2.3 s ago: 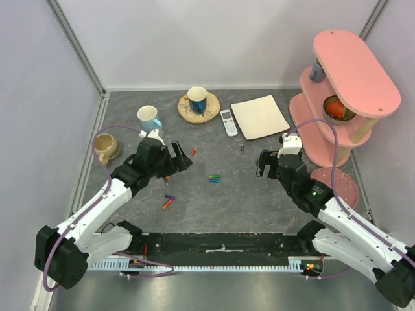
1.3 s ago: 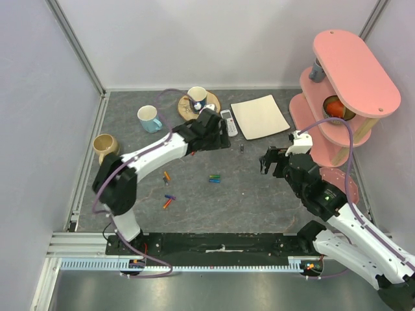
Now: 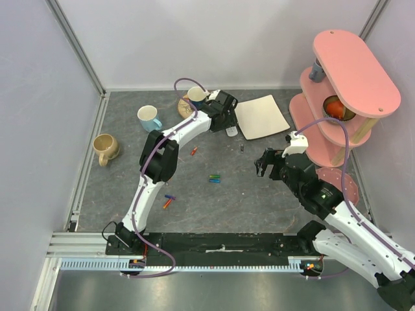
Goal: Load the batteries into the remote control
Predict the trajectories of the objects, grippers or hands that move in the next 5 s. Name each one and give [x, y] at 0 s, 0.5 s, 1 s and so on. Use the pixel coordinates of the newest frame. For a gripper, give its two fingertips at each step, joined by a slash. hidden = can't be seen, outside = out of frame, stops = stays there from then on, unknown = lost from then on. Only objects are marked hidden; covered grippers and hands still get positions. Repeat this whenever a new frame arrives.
white remote control: [229, 123] [229, 123] [228, 123] [220, 132] [214, 140] [214, 140] [211, 143] [201, 152] [192, 161] [190, 169] [194, 166]
robot's left gripper: [218, 130]/[234, 125] [223, 132]/[236, 128] [223, 132]/[233, 130] [215, 141]/[224, 139] [206, 150]/[220, 147] [206, 145]/[220, 144] [207, 143]/[218, 143] [201, 144]/[211, 144] [187, 161]/[197, 160] [191, 168]/[194, 173] [198, 164]/[198, 168]
robot's right gripper: [256, 161]/[277, 161] [256, 161]/[277, 161] [256, 161]/[277, 161] [256, 163]/[277, 164] [257, 164]/[277, 165] [256, 165]/[277, 165] [256, 165]/[277, 166] [256, 166]/[277, 166] [251, 167]/[271, 167] [228, 177]/[239, 170] [208, 190]/[214, 180]

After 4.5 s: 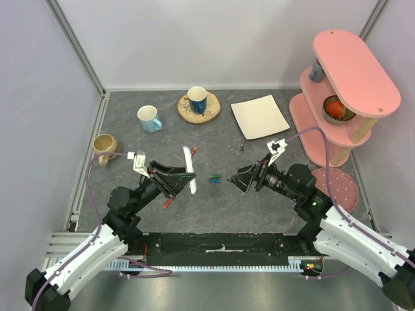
white remote control: [190, 170] [194, 165] [196, 165] [194, 163] [194, 162] [194, 162] [195, 162] [202, 158] [205, 160] [206, 163] [207, 166]
robot's left gripper: [192, 168]/[195, 173] [198, 164]/[197, 168] [200, 164]/[199, 168] [199, 163]/[198, 167] [200, 162]/[198, 167] [200, 162]/[198, 167] [198, 164]/[196, 168] [196, 161]/[197, 165] [199, 159]/[207, 160] [203, 161]/[212, 162] [206, 159]/[213, 160]
robot's right gripper: [227, 178]/[237, 171] [207, 190]/[214, 180] [198, 183]/[203, 172] [194, 184]/[200, 173] [192, 184]/[197, 175] [191, 183]/[194, 177] [193, 186]/[195, 180] [199, 181]/[205, 175] [213, 184]/[222, 176] stops

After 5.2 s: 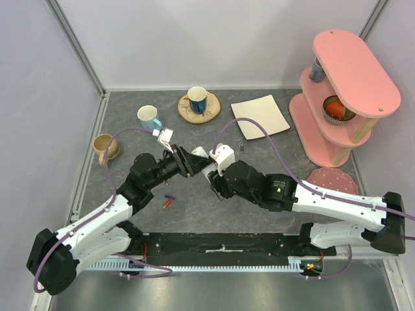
white remote control: [207, 167] [207, 167] [207, 167] [198, 169] [192, 173] [192, 172] [192, 173] [193, 176] stops
robot's left gripper: [207, 159]/[212, 160] [208, 160]/[213, 160] [210, 160]/[212, 160] [198, 161]/[200, 161] [191, 166]/[194, 166] [192, 166]/[195, 167] [192, 166]/[196, 166] [193, 168]/[196, 169] stops
robot's right gripper: [211, 185]/[220, 176] [211, 185]/[220, 177] [210, 186]/[221, 175] [222, 180]/[243, 168] [220, 185]/[237, 181] [212, 183]/[221, 182] [209, 179]/[216, 180] [205, 181]/[210, 182] [204, 184]/[209, 185] stops

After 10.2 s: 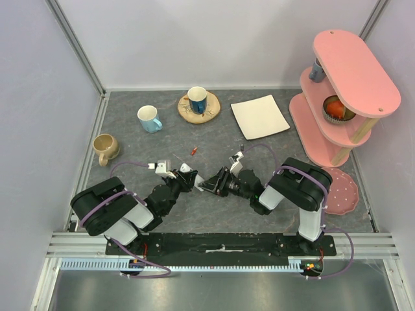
robot's right gripper: [199, 185]/[203, 186] [202, 185]/[207, 188] [204, 182]/[208, 185] [204, 182]/[208, 184] [203, 184]/[207, 186] [203, 184]/[207, 186] [202, 184]/[207, 186] [202, 184]/[207, 186] [203, 184]/[206, 186] [199, 182]/[203, 184] [203, 180]/[211, 179]

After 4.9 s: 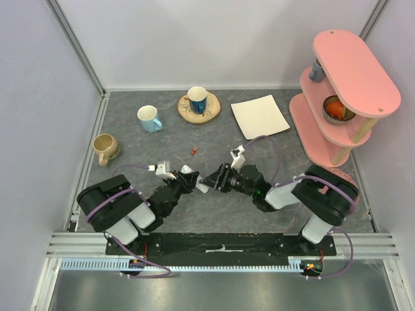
robot's right gripper: [200, 181]/[206, 182] [211, 175]/[227, 172] [216, 177]/[228, 177] [215, 174]/[220, 174] [211, 178]/[215, 179] [209, 180]/[214, 181] [209, 181]/[213, 183] stops

